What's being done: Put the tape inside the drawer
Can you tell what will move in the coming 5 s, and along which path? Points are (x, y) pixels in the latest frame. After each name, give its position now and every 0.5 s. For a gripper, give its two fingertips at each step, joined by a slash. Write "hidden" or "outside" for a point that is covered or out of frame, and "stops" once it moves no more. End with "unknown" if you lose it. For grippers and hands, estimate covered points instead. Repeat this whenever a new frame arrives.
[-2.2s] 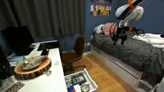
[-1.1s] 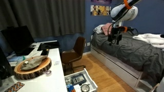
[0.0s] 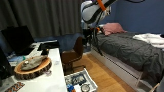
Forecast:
gripper: (90, 44)/(86, 48) (76, 47)/(72, 52) (69, 50)/(66, 56) (68, 50)/(66, 56) (64, 53)/(61, 59) (55, 59)/(52, 65) (51, 65)/(47, 71) (50, 67)/(46, 73) (50, 68)/(47, 73) (52, 70)/(49, 76) (51, 69)/(48, 75)

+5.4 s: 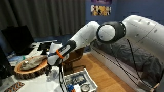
small purple tape roll: (48, 73) (48, 73) (49, 71) (56, 70) (65, 68) (72, 68) (74, 69) (77, 74) (82, 80) (84, 84) (84, 86)
gripper: (51, 69)/(47, 75) (50, 70)/(47, 75) (50, 71)/(47, 74) (54, 67)/(51, 71) (64, 66)/(61, 69) (76, 68)/(73, 70) (75, 67)/(72, 70) (78, 73)/(75, 76) (84, 78)/(80, 80) (86, 83)/(83, 86) (86, 84)/(82, 86)

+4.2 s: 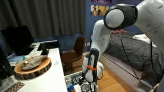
small purple tape roll: (83, 82) (84, 85) (83, 87) (84, 88) (84, 88) (84, 88) (84, 88) (84, 88) hidden hidden hidden
gripper: (85, 80)/(82, 82) (86, 84)/(83, 87) (85, 84)/(82, 86) (85, 83)/(81, 87) (85, 81)/(79, 85) (84, 80)/(78, 84) (88, 86)/(83, 89) (89, 89)/(88, 90) (88, 89)/(87, 89) (87, 89)/(87, 89) (85, 85)/(85, 85)

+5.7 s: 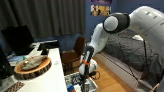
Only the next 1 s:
gripper: (83, 82)/(83, 83) (84, 80)/(84, 80) (88, 75)/(84, 77)

